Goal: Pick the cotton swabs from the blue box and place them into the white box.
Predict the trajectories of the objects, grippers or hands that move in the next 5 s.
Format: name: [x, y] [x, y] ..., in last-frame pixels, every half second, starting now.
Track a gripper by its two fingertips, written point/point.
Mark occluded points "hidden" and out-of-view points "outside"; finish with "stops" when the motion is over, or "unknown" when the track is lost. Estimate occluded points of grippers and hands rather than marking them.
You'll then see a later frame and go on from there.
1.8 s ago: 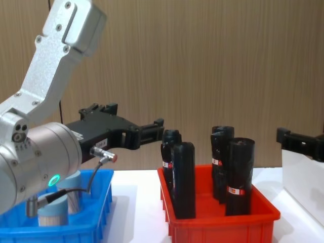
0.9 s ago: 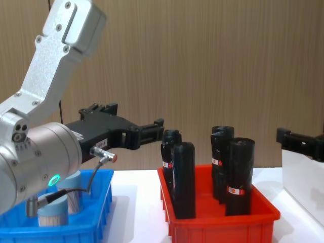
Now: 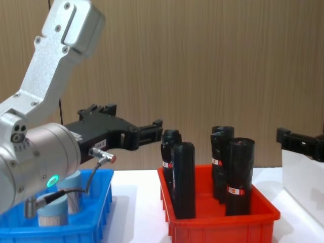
cotton swab jar with blue lid: [53, 216] [53, 216] [53, 216] [53, 216] [53, 216] [53, 216] [53, 216] [53, 216] [53, 216] [53, 209] [63, 188]
left gripper: [113, 111]/[159, 130] [99, 120]/[143, 135] [81, 137]/[124, 146] [65, 155]/[106, 159] [53, 169]/[94, 171] [43, 178]/[83, 178] [36, 185]/[76, 184] [39, 191]/[79, 190] [47, 195]/[75, 195] [49, 188]/[72, 187] [60, 167]/[81, 166]

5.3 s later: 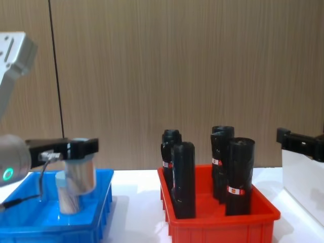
cotton swab jar with blue lid: [79, 167] [115, 142] [153, 120] [182, 106] [199, 99] [203, 98] stops
left gripper: [75, 145]/[95, 145] [113, 119]/[130, 118] [154, 94]/[168, 90] [183, 82]/[197, 76] [201, 75]/[215, 69] [206, 74]/[220, 67] stops
right gripper: [280, 135]/[323, 126] [280, 135]/[323, 126] [280, 135]/[323, 126] [280, 135]/[323, 126] [280, 135]/[323, 126] [278, 138]/[322, 127] [270, 140]/[313, 130] [259, 141]/[299, 131] [248, 133]/[285, 128] [235, 123]/[272, 119] [219, 115]/[254, 111]

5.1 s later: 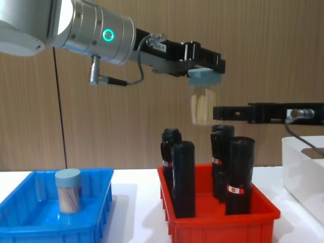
cotton swab jar with blue lid: [206, 97] [206, 97] [205, 100] [205, 103] [205, 106] [208, 106] [211, 108] [244, 110] [280, 109] [305, 109] hidden
left gripper: [208, 73]/[222, 66] [208, 73]/[222, 66] [203, 73]/[223, 66] [198, 73]/[225, 66] [193, 73]/[226, 65] [191, 74]/[227, 65] stops
right gripper: [216, 113]/[251, 109] [203, 110]/[234, 106] [198, 106]/[223, 103] [193, 102]/[211, 100] [187, 99]/[199, 97] [190, 98]/[202, 97] [194, 100]/[206, 98] [225, 102]/[239, 100] [262, 102]/[277, 100] [300, 108]/[310, 106] [322, 118]/[323, 115]

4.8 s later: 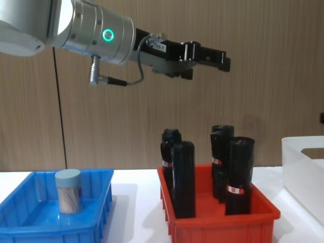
left gripper: [190, 74]/[228, 64] [190, 74]/[228, 64] [190, 74]/[228, 64] [190, 74]/[228, 64] [190, 74]/[228, 64] [190, 74]/[228, 64] [190, 74]/[228, 64] [185, 78]/[223, 71] [164, 89]/[203, 91] [143, 101]/[184, 111] [127, 108]/[170, 124]
right gripper: [322, 118]/[323, 115] outside outside outside outside outside outside outside outside outside [280, 135]/[323, 126]

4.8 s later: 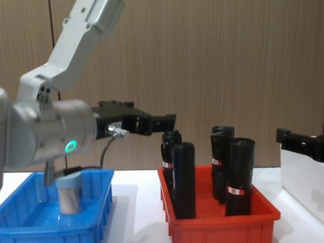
left gripper: [131, 108]/[172, 123] [123, 109]/[166, 126] [114, 110]/[160, 129] stops
right gripper: [280, 135]/[323, 126] [280, 135]/[323, 126] [280, 135]/[323, 126] [280, 135]/[323, 126] [279, 136]/[323, 127] [271, 141]/[312, 132] [260, 145]/[298, 137] [245, 148]/[280, 140] [234, 152]/[265, 145] [230, 151]/[257, 145] [225, 151]/[248, 145]

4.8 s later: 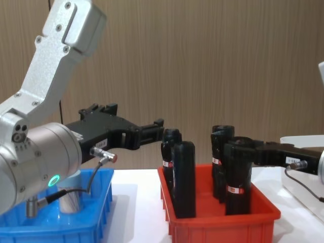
black garbage bag roll: [239, 179] [237, 179] [235, 179] [236, 179] [236, 177] [234, 162] [246, 118] [279, 78] [310, 66] hidden hidden
right gripper: [227, 150]/[252, 145] [222, 151]/[244, 146] [217, 152]/[236, 147] [215, 156]/[232, 150] [217, 155]/[230, 149] [216, 137]/[227, 129] [229, 91]/[238, 82] [262, 51]/[271, 41] [295, 38]/[303, 28] outside outside

